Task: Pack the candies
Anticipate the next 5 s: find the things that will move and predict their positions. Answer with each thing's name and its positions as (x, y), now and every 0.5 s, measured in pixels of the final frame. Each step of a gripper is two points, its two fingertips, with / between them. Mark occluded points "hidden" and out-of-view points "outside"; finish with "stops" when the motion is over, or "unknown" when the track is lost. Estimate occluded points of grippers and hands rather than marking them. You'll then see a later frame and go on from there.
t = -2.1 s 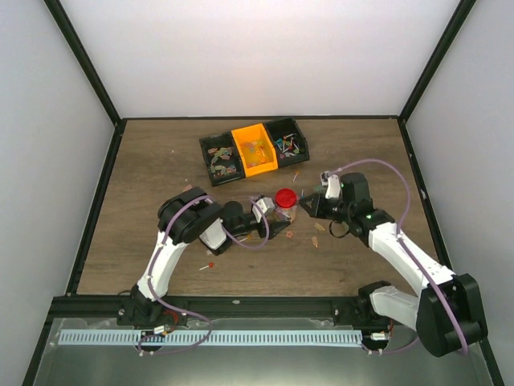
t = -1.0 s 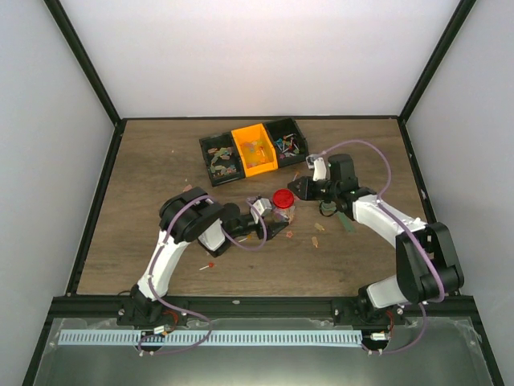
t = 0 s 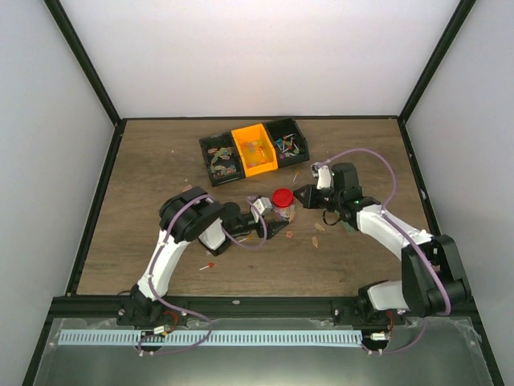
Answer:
robot's right gripper: (295, 192)/(296, 192) (301, 192)/(302, 192) (301, 190)/(302, 190) (302, 186)/(303, 186) (294, 182)/(297, 182) (289, 184)/(291, 184) (290, 186)/(290, 186) (294, 191)/(294, 191) (297, 204)/(297, 204) (291, 175)/(293, 175) (288, 179)/(289, 179)

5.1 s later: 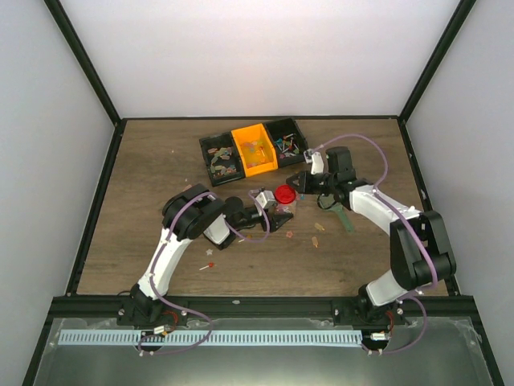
robot's right gripper: (288, 181)/(289, 181) (291, 186)/(291, 186) (295, 189)/(295, 189) (296, 202)/(296, 202) (300, 187)/(303, 188) (297, 177)/(302, 177) (292, 181)/(296, 181) (291, 179)/(292, 179) (294, 183)/(294, 183) (290, 201)/(290, 201) (297, 186)/(299, 186)

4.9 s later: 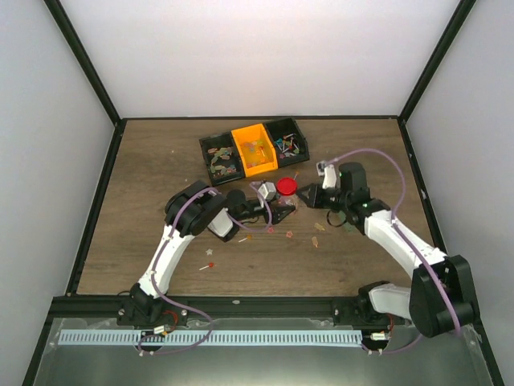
robot's left gripper: (287, 192)/(294, 207) (288, 193)/(296, 209) (289, 193)/(296, 209) (290, 193)/(297, 210) (292, 194)/(298, 211) (294, 197)/(299, 214) (294, 197)/(299, 214) (293, 190)/(300, 206) (289, 191)/(298, 209) (284, 195)/(295, 216) (274, 202)/(286, 221)
robot's right gripper: (297, 192)/(298, 192) (292, 179)/(295, 179) (293, 177)/(296, 178) (295, 179)/(296, 179) (297, 181)/(298, 181) (301, 186)/(301, 186) (304, 191)/(304, 191) (289, 215)/(289, 215) (295, 220)/(295, 220) (304, 213)/(304, 213) (313, 200)/(315, 200)

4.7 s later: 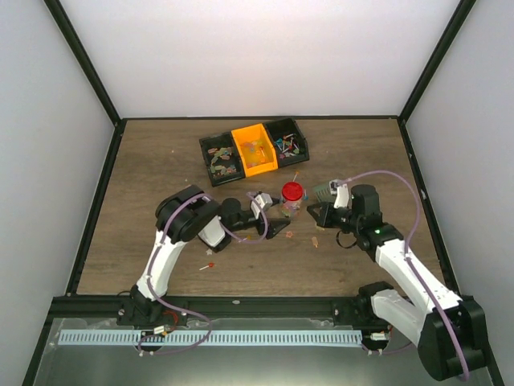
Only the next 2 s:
robot's left gripper: (279, 201)/(290, 221) (271, 201)/(284, 221) (262, 178)/(280, 200) (189, 164)/(217, 170) (142, 183)/(172, 180)
robot's right gripper: (309, 208)/(309, 208) (315, 199)/(318, 199) (331, 182)/(340, 183) (337, 184)/(361, 185) (339, 181)/(370, 183)

